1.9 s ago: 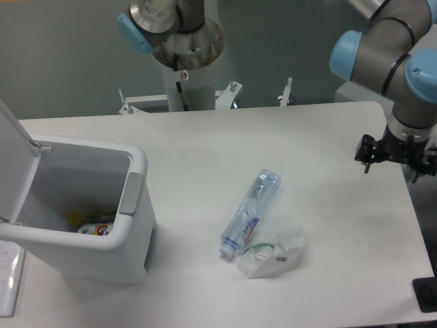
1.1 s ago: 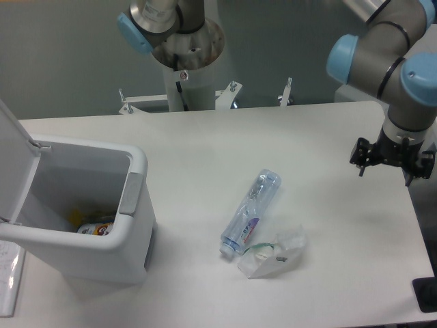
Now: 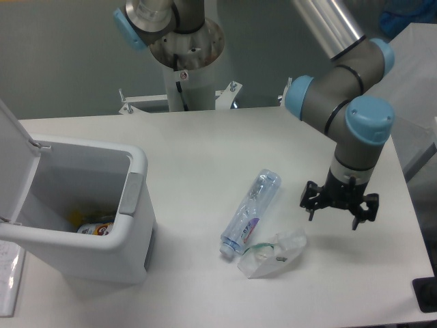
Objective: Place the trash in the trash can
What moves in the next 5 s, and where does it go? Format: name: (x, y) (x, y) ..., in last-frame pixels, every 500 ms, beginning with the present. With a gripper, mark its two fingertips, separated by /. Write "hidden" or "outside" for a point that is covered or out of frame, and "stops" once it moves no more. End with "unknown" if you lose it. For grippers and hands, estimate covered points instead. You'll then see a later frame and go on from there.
crumpled white plastic wrapper: (273, 254) (272, 255) (266, 256) (274, 272) (287, 277) (216, 246) (145, 215) (89, 197) (86, 220) stops
gripper: (350, 227)/(310, 218) (329, 245)/(291, 234) (291, 256)/(277, 251) (288, 256)/(288, 256) (306, 262)/(306, 262) (267, 235)/(267, 235) (178, 197)/(178, 197) (119, 170)/(107, 164) (143, 176)/(91, 149) (260, 234)/(212, 218) (290, 250)/(249, 239)

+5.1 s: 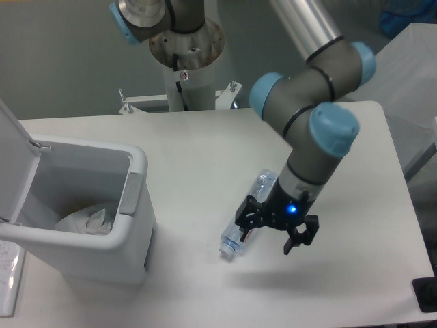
clear plastic water bottle: (251, 214) (251, 214) (251, 214) (251, 214) (250, 213) (249, 209) (250, 217) (281, 221) (295, 219) (238, 205) (136, 189)
gripper: (288, 250)/(248, 238) (265, 245)/(228, 231) (251, 253)/(216, 238) (241, 254)/(208, 239) (232, 248)/(218, 242) (228, 245)/(228, 245) (242, 249)/(242, 249) (284, 256)/(284, 256) (314, 232)/(314, 232) (249, 209)/(249, 209) (129, 189)/(129, 189)

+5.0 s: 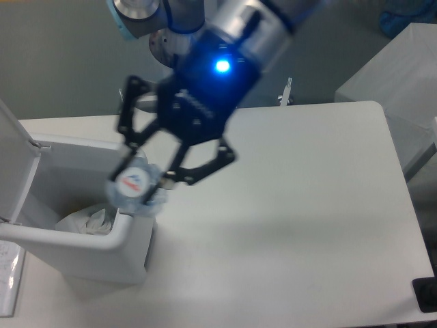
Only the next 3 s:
clear plastic water bottle: (136, 189) (119, 197) (103, 205) (104, 219) (104, 225) stops
gripper: (129, 189)/(129, 189) (65, 184)/(65, 184) (84, 218)/(68, 205) (119, 233)/(71, 193) (249, 251)/(197, 224) (362, 233)/(310, 222) (428, 204)/(377, 197)

